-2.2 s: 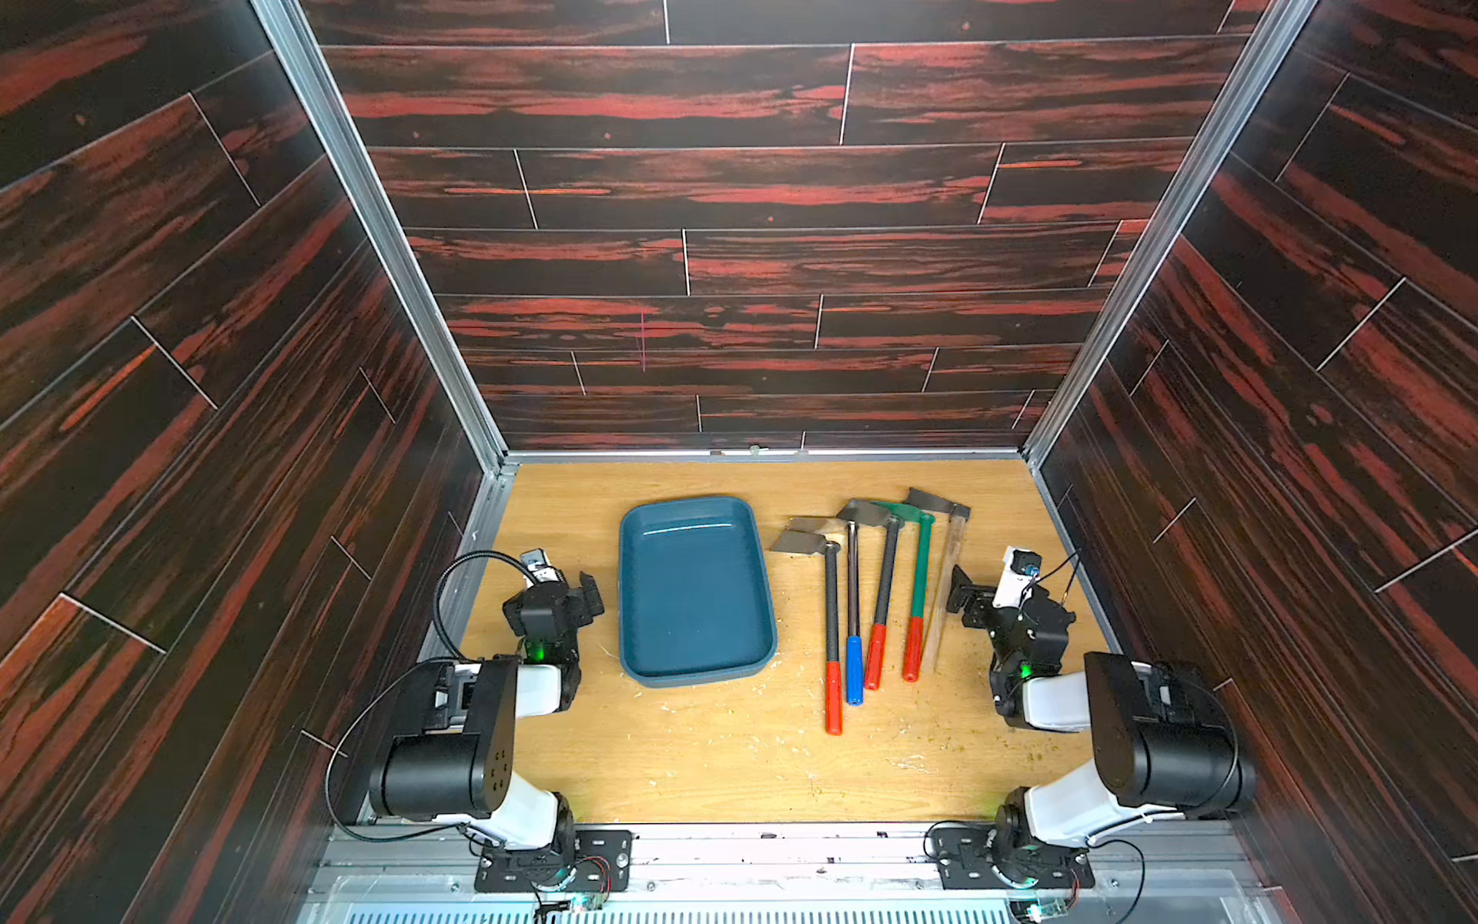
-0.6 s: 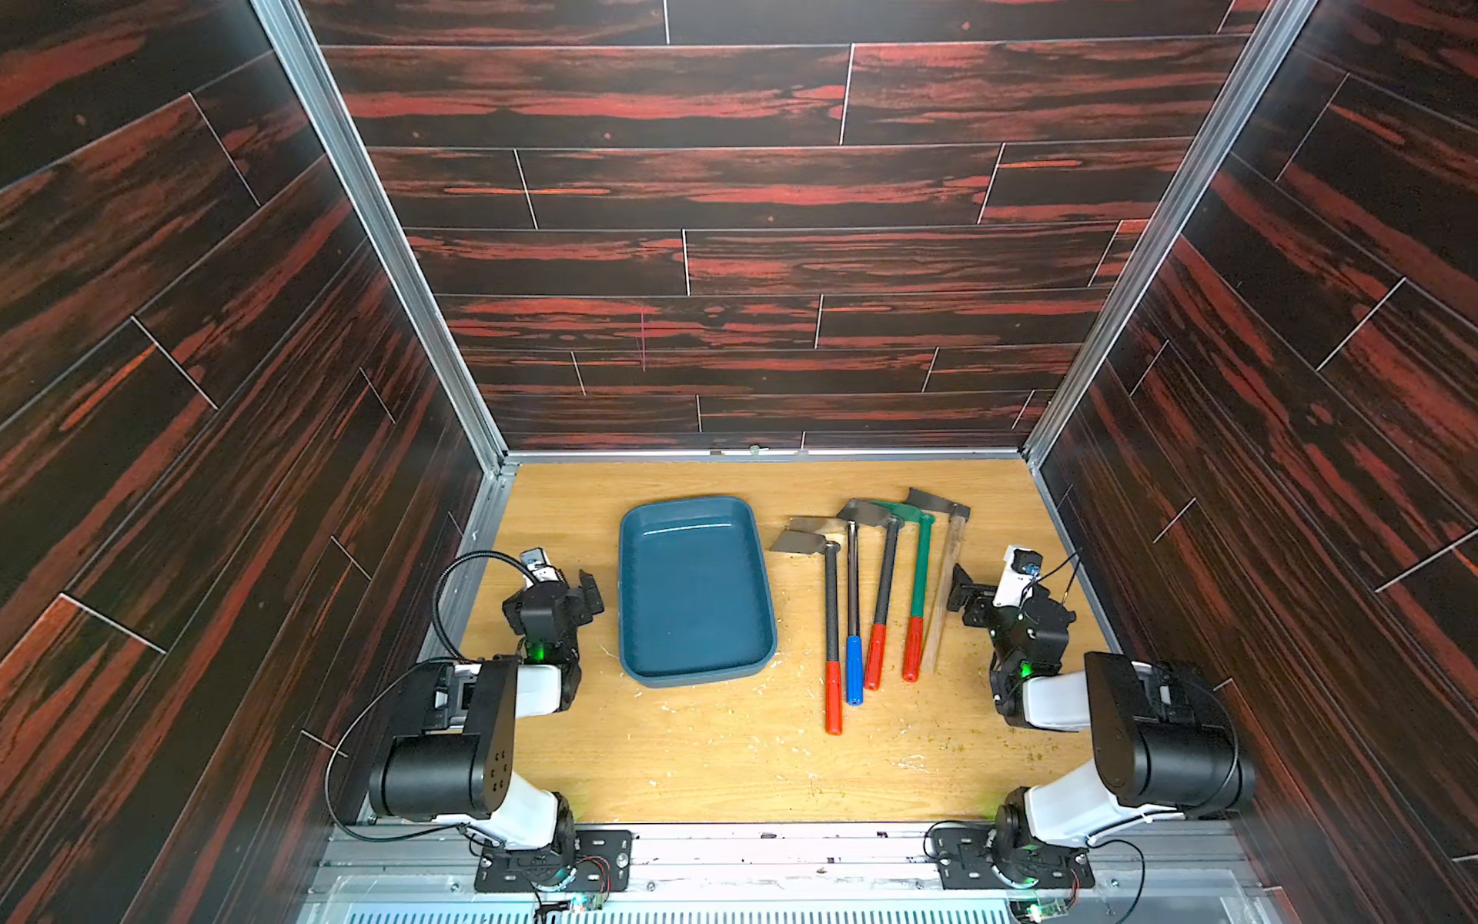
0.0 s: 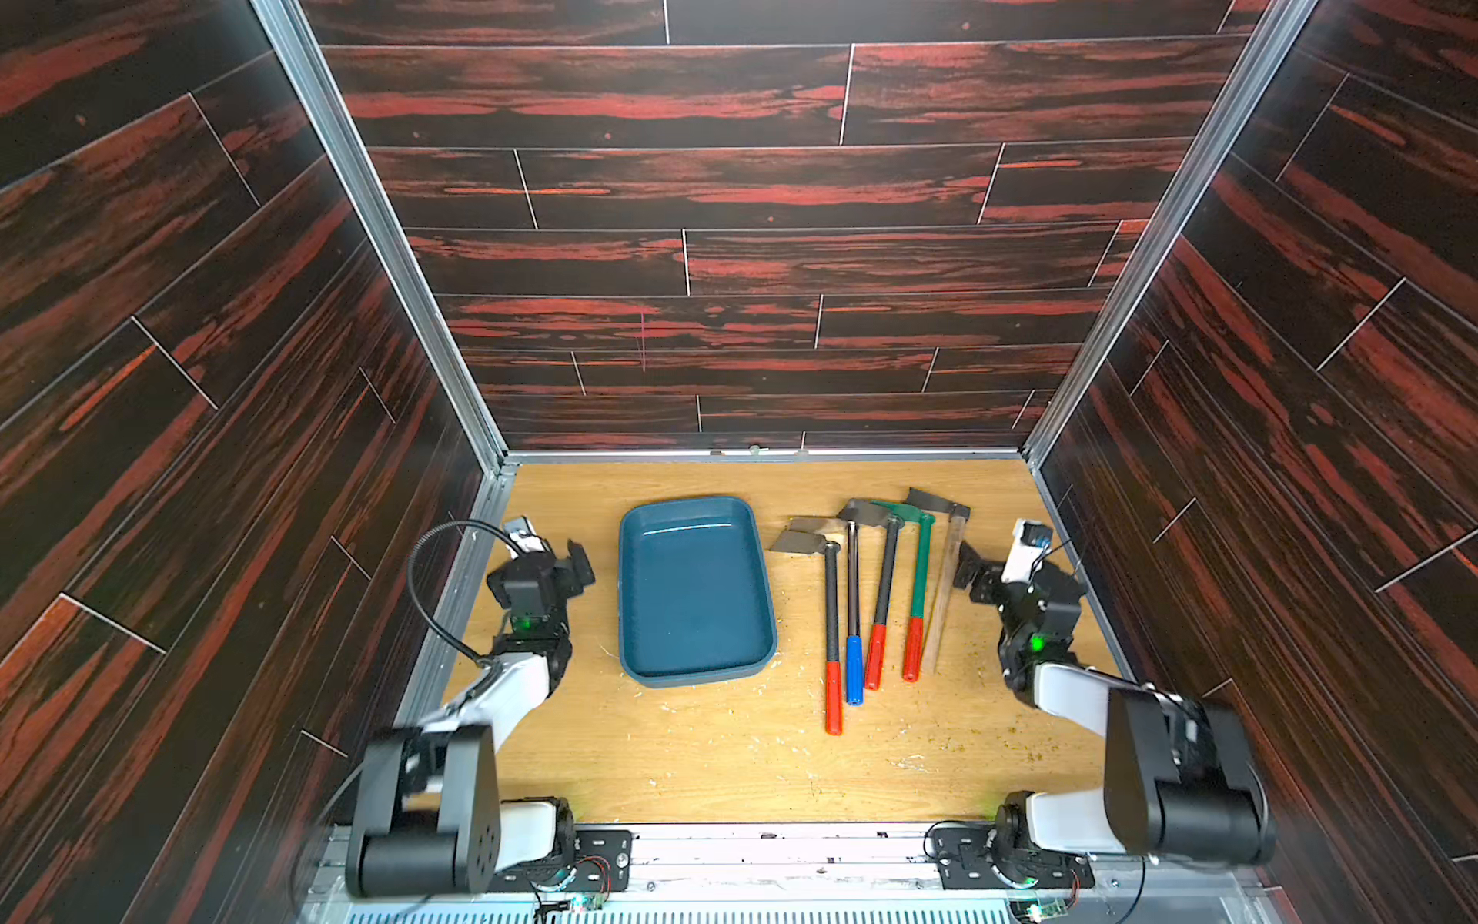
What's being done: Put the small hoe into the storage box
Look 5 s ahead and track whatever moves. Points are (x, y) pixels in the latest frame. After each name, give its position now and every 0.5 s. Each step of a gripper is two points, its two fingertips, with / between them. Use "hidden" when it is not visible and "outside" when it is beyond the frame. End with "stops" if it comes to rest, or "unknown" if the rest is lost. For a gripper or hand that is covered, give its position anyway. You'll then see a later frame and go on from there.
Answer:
robot's left gripper: (513, 563)/(570, 545) (495, 519)/(546, 480) (515, 531)/(560, 487) (558, 494)/(614, 466) (673, 473)/(736, 471) (721, 467)/(783, 469) (802, 515)/(846, 519) (817, 543)/(849, 543) (822, 568)/(852, 568) (817, 573)/(843, 574) (814, 577)/(838, 577)
robot's right gripper: (962, 545)/(1017, 550) (961, 500)/(1012, 516) (973, 504)/(1013, 540) (978, 499)/(1022, 536) (961, 499)/(1013, 528) (959, 509)/(1015, 535) (958, 513)/(1013, 538) (965, 517)/(1021, 542) (965, 518)/(1019, 543) (959, 522)/(1010, 545) (953, 521)/(1002, 543)

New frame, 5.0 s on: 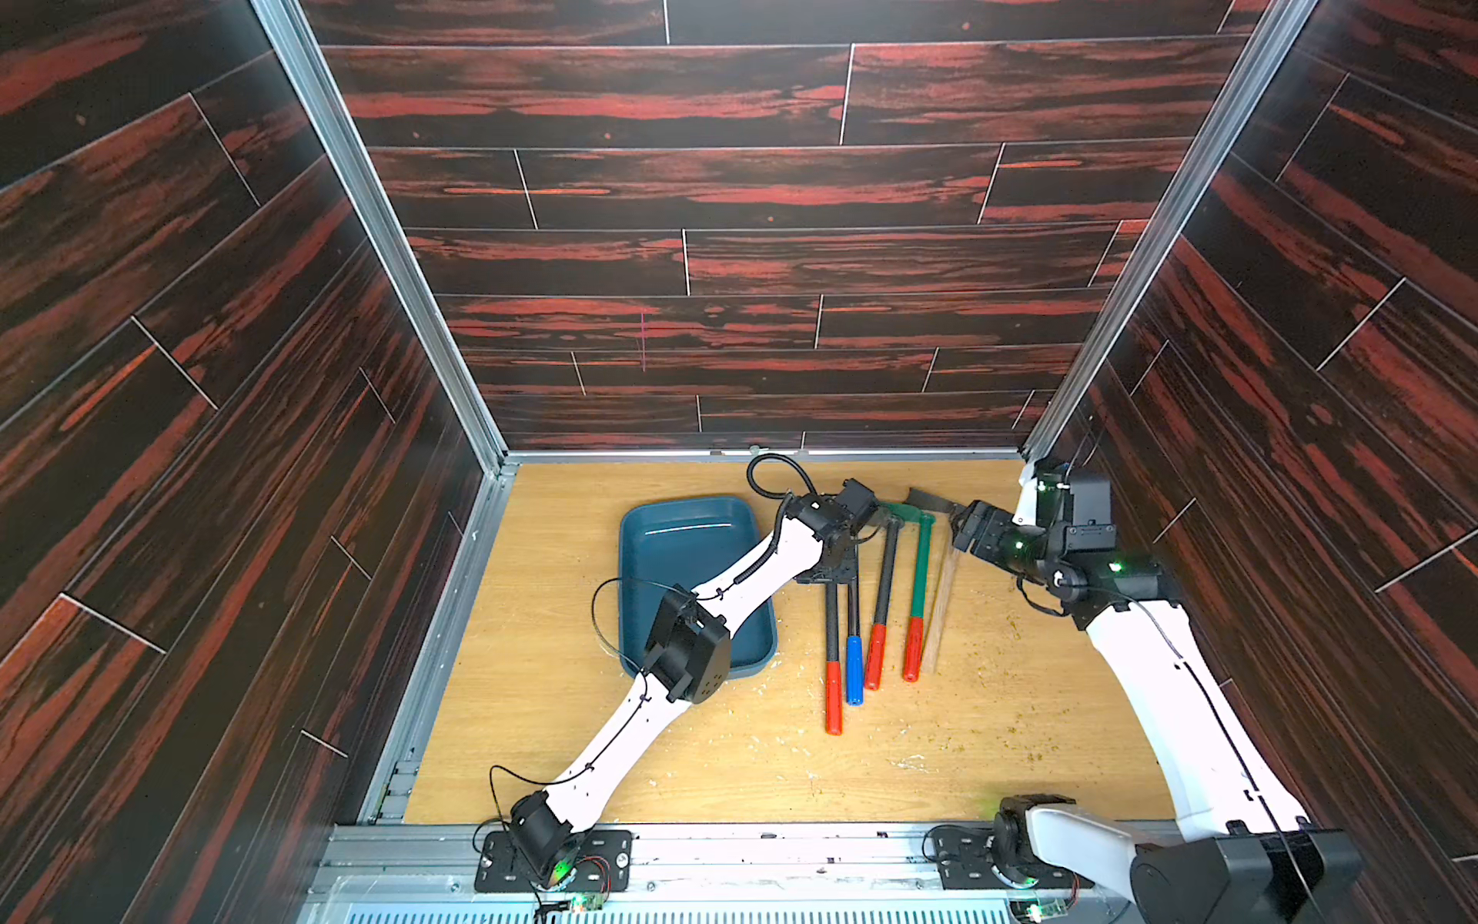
small hoe with wide grey blade and red grip: (824, 624) (824, 624) (824, 624) (821, 624) (816, 623) (811, 621) (815, 624) (818, 622) (823, 612) (815, 594) (783, 577)
robot's left gripper: (814, 577)/(838, 577) (817, 578)/(841, 578) (819, 580)/(838, 580) (818, 577)/(832, 577) (814, 580)/(828, 581) (815, 580)/(827, 580) (821, 581)/(832, 581) (826, 577)/(838, 577) (831, 561)/(843, 561) (825, 534)/(838, 533) (767, 503)/(780, 500)

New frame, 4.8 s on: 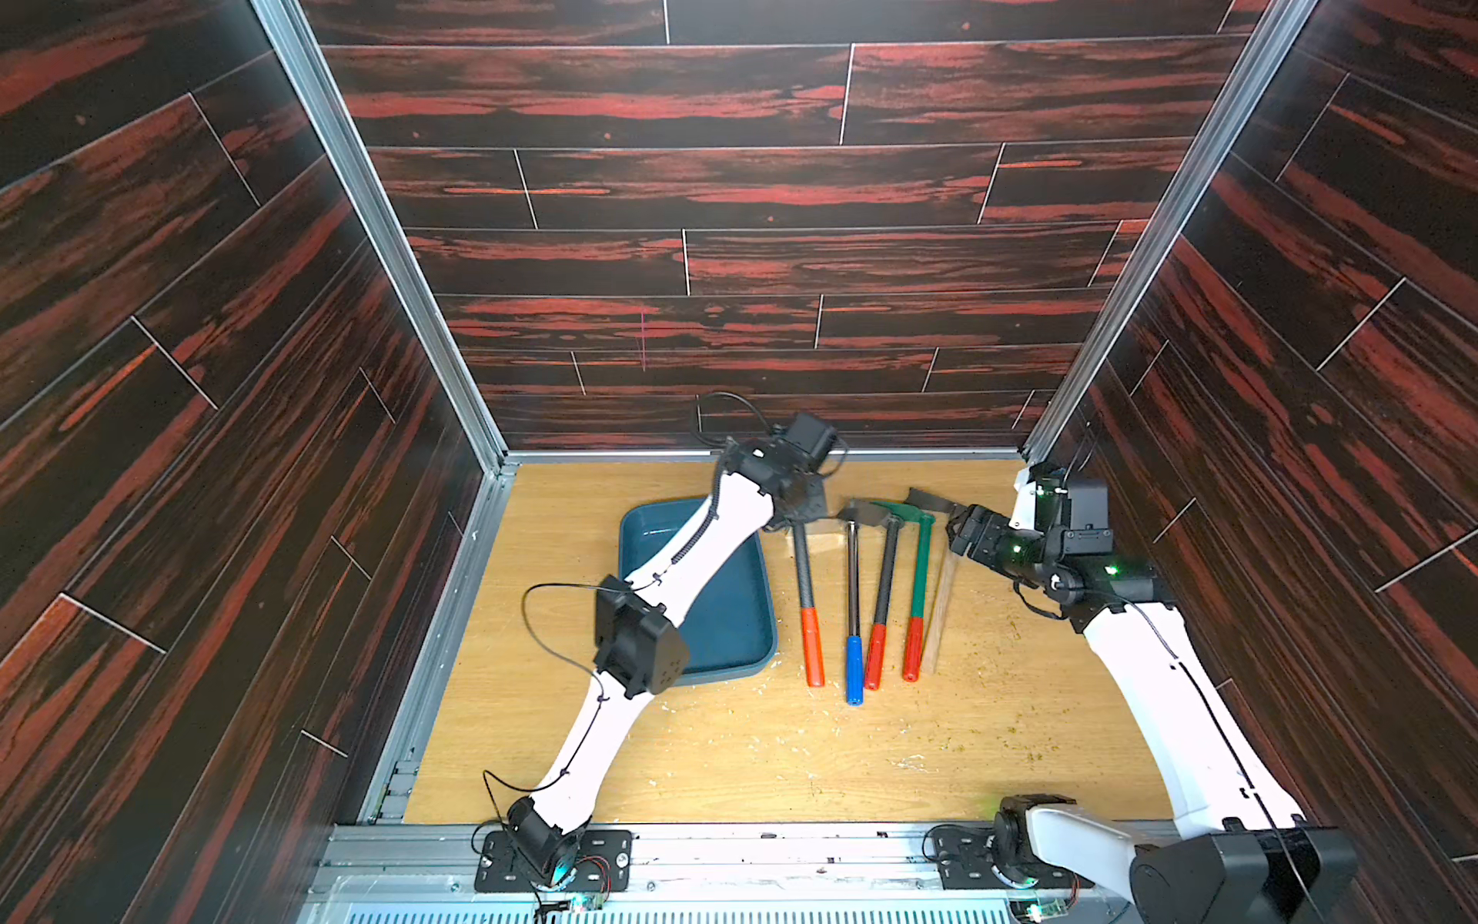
small hoe with wide grey blade and red grip: (799, 580) (764, 573) (736, 570) (731, 567) (723, 573) (719, 580) stops
robot's left gripper: (792, 513)/(805, 511) (745, 514)/(757, 510) (702, 518)/(713, 511) (698, 520)/(709, 513) (690, 531)/(701, 525) (691, 542)/(701, 537) (692, 544)/(702, 538) (692, 535)/(702, 529) (692, 540)/(702, 534) (686, 547)/(709, 534) (677, 525)/(705, 510)

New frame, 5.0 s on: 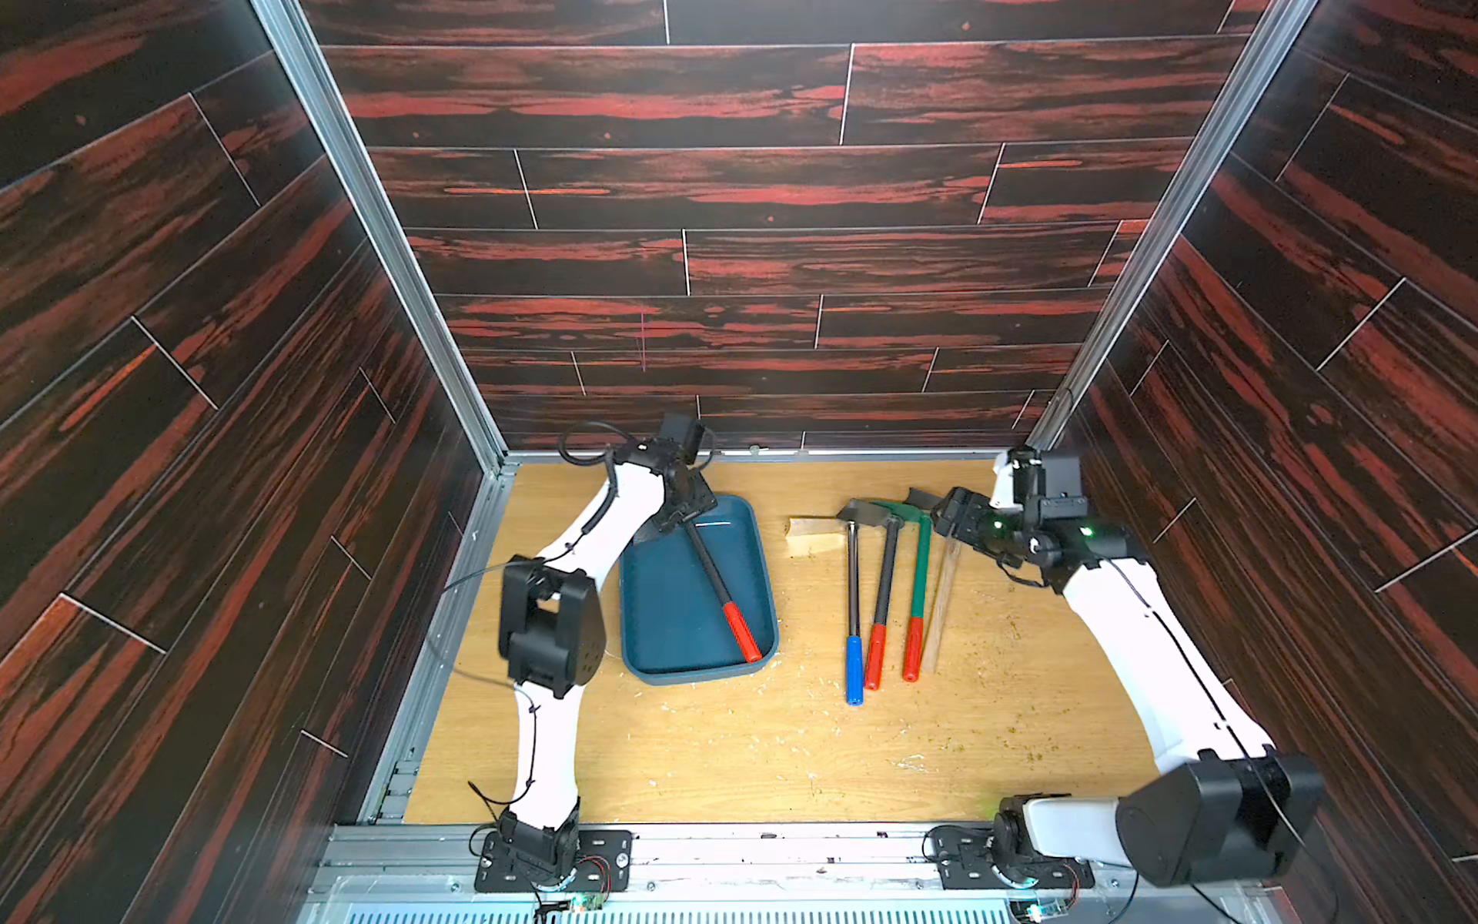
robot's left gripper: (675, 522)/(704, 506) (645, 540)/(672, 528) (617, 531)/(644, 518) stops
robot's right gripper: (932, 513)/(977, 533) (874, 514)/(916, 525) (852, 526)/(889, 533) (842, 526)/(874, 530) (844, 536)/(872, 539) (840, 541)/(865, 544) (843, 542)/(863, 544) (847, 543)/(857, 544) (845, 543)/(855, 544) (844, 541)/(854, 542) (840, 519)/(850, 520)

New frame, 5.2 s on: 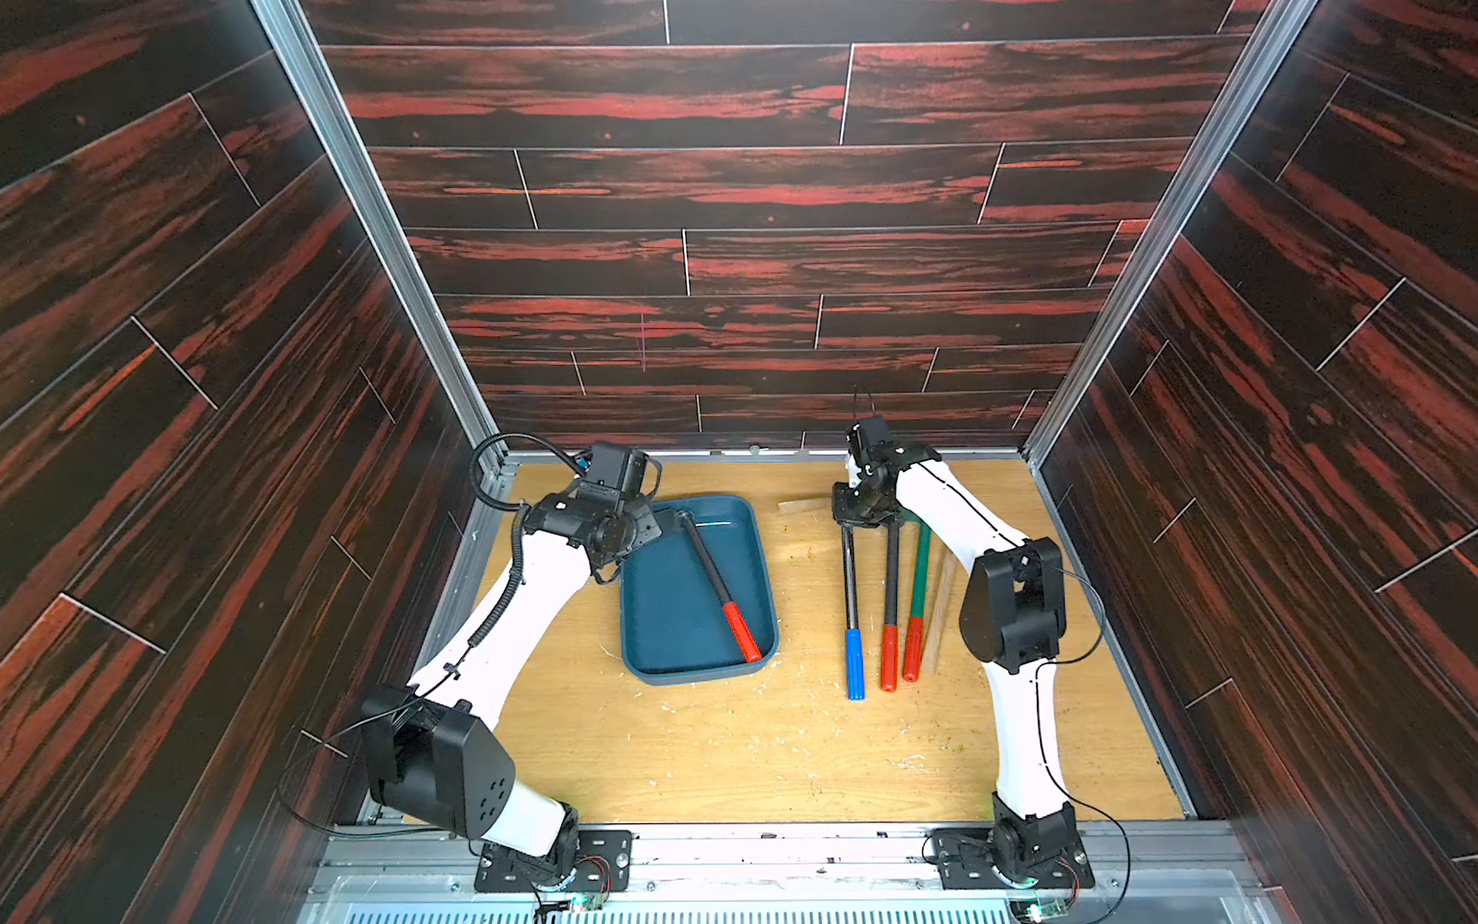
small hoe with blue grip: (843, 594) (842, 605) (841, 610) (840, 610) (839, 609) (841, 619) (843, 619) (839, 600) (817, 589) (781, 589) (754, 600)
robot's right gripper: (840, 520)/(849, 521) (837, 533)/(847, 534) (835, 544)/(845, 545) (835, 545)/(845, 546) (835, 544)/(844, 545) (837, 552)/(847, 553) (839, 541)/(849, 542) (838, 520)/(848, 521) (813, 495)/(823, 495) (769, 497)/(779, 497) (738, 520)/(748, 519)

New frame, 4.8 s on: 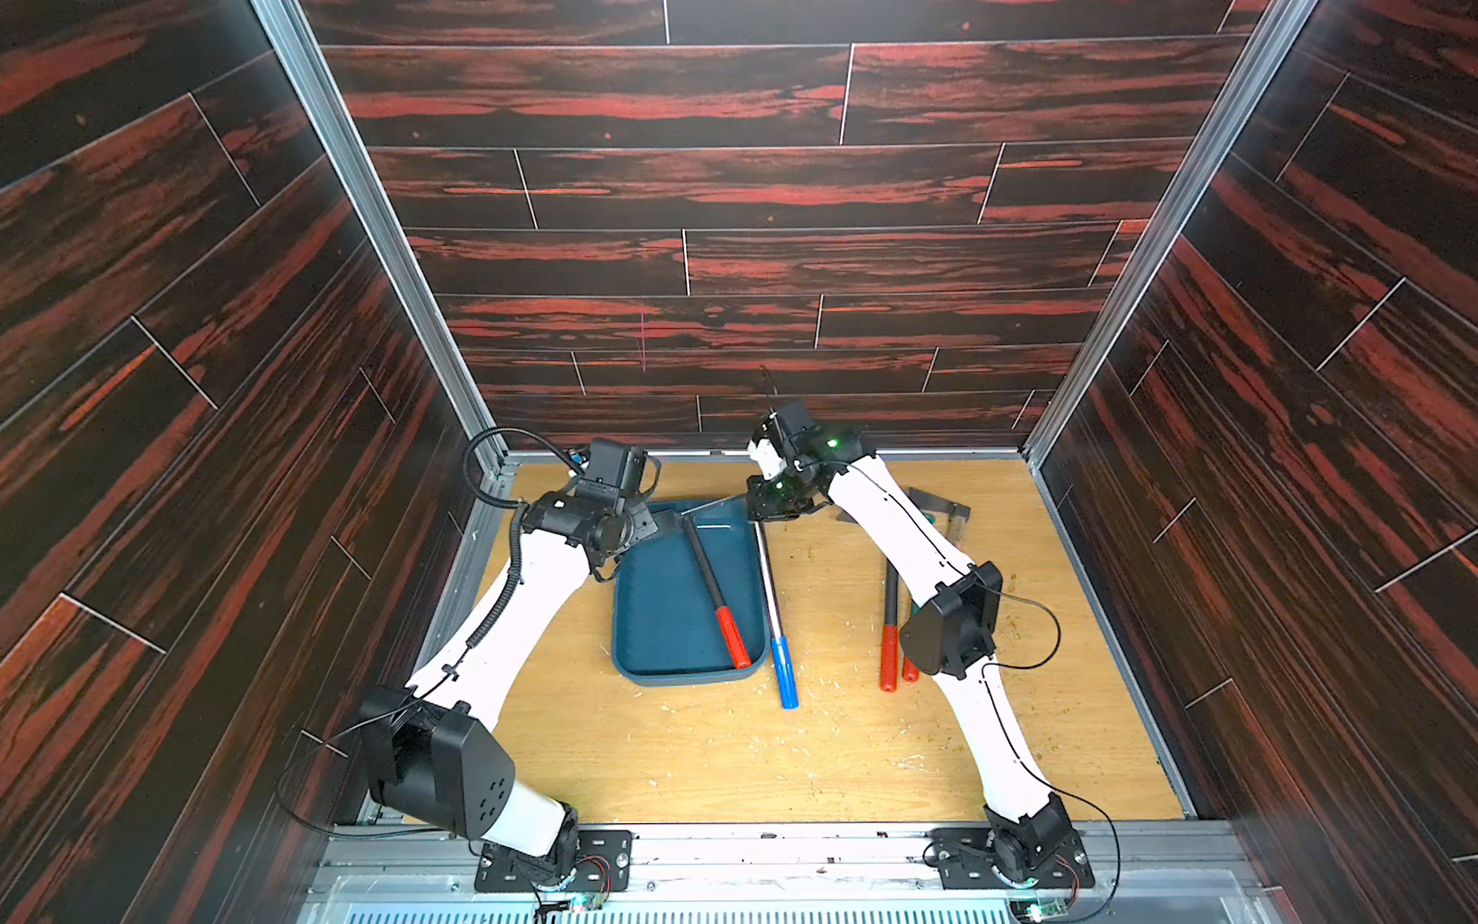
small hoe with blue grip: (764, 596) (743, 607) (737, 613) (734, 616) (735, 617) (736, 611) (734, 601) (716, 601) (700, 589) stops
robot's left gripper: (609, 532)/(637, 518) (588, 554)/(614, 539) (573, 590)/(593, 572) (580, 611)/(599, 595) (596, 613)/(612, 598) (630, 628)/(647, 615) (633, 648)/(650, 635) (617, 620)/(635, 606) (605, 620)/(625, 606) stops
robot's right gripper: (749, 516)/(759, 515) (725, 525)/(733, 525) (722, 529)/(731, 529) (721, 530)/(730, 530) (722, 535)/(731, 536) (722, 530)/(731, 531) (731, 513)/(739, 515) (731, 541)/(739, 545) (733, 535)/(740, 541) (740, 540)/(746, 547) (742, 528)/(753, 543)

